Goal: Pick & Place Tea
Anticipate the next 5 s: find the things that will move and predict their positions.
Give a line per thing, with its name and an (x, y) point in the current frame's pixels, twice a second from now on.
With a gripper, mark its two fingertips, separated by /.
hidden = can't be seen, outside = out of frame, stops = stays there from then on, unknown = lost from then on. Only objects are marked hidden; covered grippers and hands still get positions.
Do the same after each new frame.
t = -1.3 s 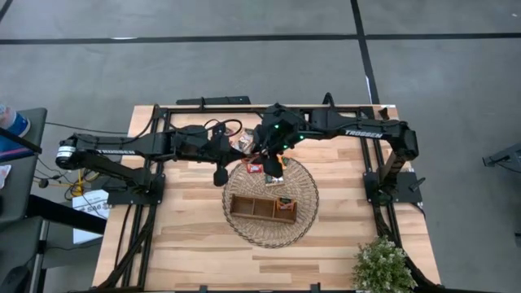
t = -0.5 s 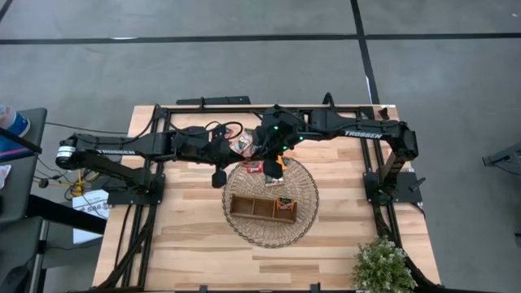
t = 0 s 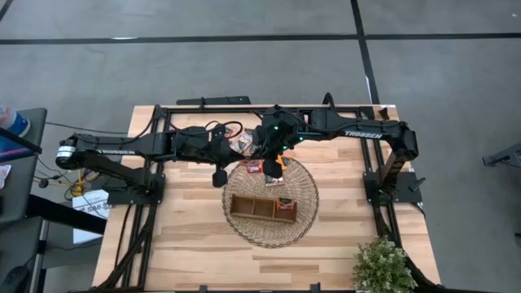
orange tea packet: (252, 163) (256, 158) (260, 154) (264, 149) (281, 149) (291, 171) (284, 202) (283, 205) stops
robot's left gripper: (245, 157)/(245, 157) (247, 151)/(247, 154) (245, 144)/(248, 152) (246, 142)/(248, 150) (246, 142)/(248, 150) (246, 141)/(248, 149) (235, 148)/(238, 156) stops
robot's right gripper: (251, 159)/(251, 159) (258, 160)/(258, 160) (269, 157)/(269, 157) (280, 150)/(280, 150) (298, 145)/(298, 145) (303, 175)/(303, 175) (288, 201)/(288, 201) stops

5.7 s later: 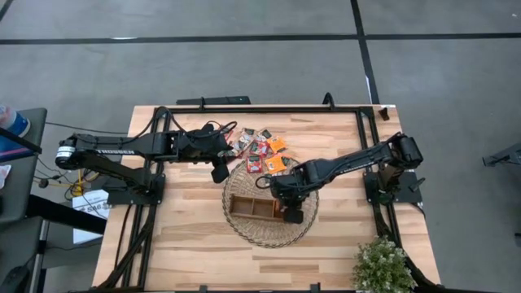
red tea packet: (222, 135) (222, 135) (222, 135) (222, 135) (222, 135) (222, 135) (222, 135) (222, 134) (219, 120) (225, 95) (235, 97)
robot's left gripper: (234, 149)/(237, 156) (233, 146)/(236, 154) (225, 129)/(230, 132) (220, 123)/(231, 128) (218, 125)/(229, 131) (218, 126)/(229, 130) (220, 131)/(229, 135) (223, 134)/(226, 135) (223, 115)/(224, 116) (227, 79)/(227, 80) (238, 90)/(239, 91)
robot's right gripper: (288, 205)/(289, 202) (282, 196)/(282, 190) (275, 168)/(277, 162) (269, 168)/(271, 162) (269, 170)/(271, 163) (266, 166)/(268, 159) (266, 166)/(267, 159) (265, 164)/(267, 157) (270, 154)/(272, 148) (263, 124)/(266, 120) (252, 110)/(257, 103)

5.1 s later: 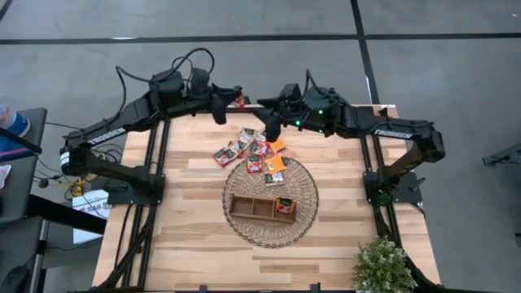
red tea packet: (238, 99) (240, 102) (243, 105) (243, 107) (245, 111) (247, 125) (246, 135) (246, 137) (246, 136) (246, 136) (246, 142)
robot's left gripper: (241, 91)/(241, 92) (245, 98)/(245, 98) (245, 98)/(245, 99) (245, 99)/(245, 100) (237, 100)/(237, 102) (223, 100)/(223, 101) (228, 117)/(228, 121) (239, 131)/(235, 144) (241, 130)/(237, 141) (240, 132)/(239, 135) (239, 137)/(239, 138)
robot's right gripper: (250, 110)/(256, 102) (243, 113)/(248, 106) (242, 111)/(245, 108) (242, 111)/(242, 111) (247, 122)/(247, 122) (255, 130)/(255, 130) (254, 142)/(254, 142) (254, 142)/(254, 142) (254, 140)/(254, 140) (254, 139)/(254, 139) (256, 143)/(256, 140)

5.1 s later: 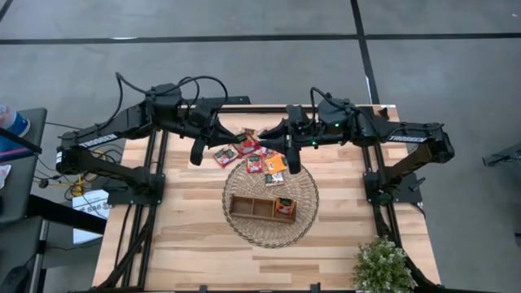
red tea packet: (247, 143) (249, 167) (247, 177) (245, 188) (243, 197) stops
robot's left gripper: (238, 140)/(238, 140) (243, 165)/(243, 165) (251, 175)/(251, 175) (247, 190)/(247, 190) (244, 194)/(244, 194) (242, 196)/(242, 196) (242, 196)/(242, 196) (244, 195)/(244, 195) (243, 193)/(243, 197) (242, 184)/(242, 190) (218, 150)/(222, 153)
robot's right gripper: (259, 143)/(259, 138) (273, 147)/(273, 134) (297, 153)/(298, 150) (298, 156)/(298, 156) (297, 156)/(297, 156) (293, 157)/(293, 157) (286, 165)/(286, 165) stops

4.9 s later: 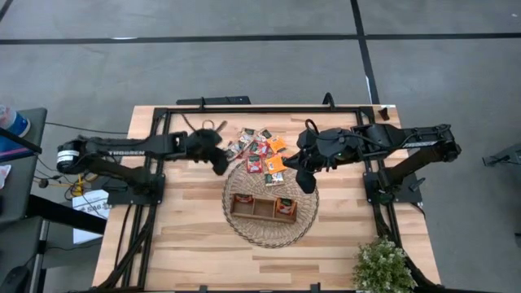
red tea packet: (224, 157) (224, 157) (224, 157) (224, 157) (225, 156) (225, 153) (226, 150) (228, 145) (230, 141) stops
robot's left gripper: (224, 152)/(227, 155) (212, 152)/(220, 154) (217, 149)/(226, 153) (214, 153)/(223, 158) (215, 152)/(223, 157) (218, 154)/(219, 155) (216, 154)/(216, 154) (222, 148)/(223, 148) (231, 140)/(231, 140) stops
robot's right gripper: (283, 164)/(283, 164) (280, 164)/(280, 164) (280, 165)/(280, 165) (280, 166)/(280, 166) (280, 166)/(280, 166) (280, 165)/(280, 165) (280, 163)/(280, 163) (278, 147)/(278, 147) (257, 136)/(260, 130) (237, 140)/(241, 136) (237, 138)/(240, 135)

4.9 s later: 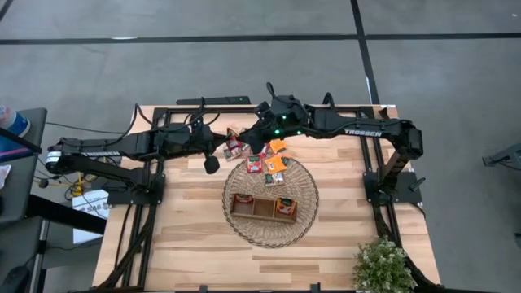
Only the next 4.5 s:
red tea packet: (233, 139) (232, 141) (232, 142) (231, 143) (228, 147) (227, 148) (228, 148) (227, 151) (227, 153) (230, 161)
robot's left gripper: (230, 137)/(230, 137) (232, 136)/(232, 136) (230, 133)/(230, 133) (215, 122)/(218, 127) (224, 138)/(224, 143) (224, 135)/(225, 141) (225, 144)/(225, 150) (223, 147)/(223, 150) (223, 147)/(223, 147) (223, 152)/(223, 152)
robot's right gripper: (236, 138)/(239, 135) (236, 138)/(238, 136) (236, 139)/(236, 139) (236, 147)/(236, 147) (232, 150)/(232, 150) (230, 153)/(230, 153) (231, 151)/(231, 151) (232, 151)/(232, 151) (232, 154)/(232, 154) (260, 159)/(260, 152)

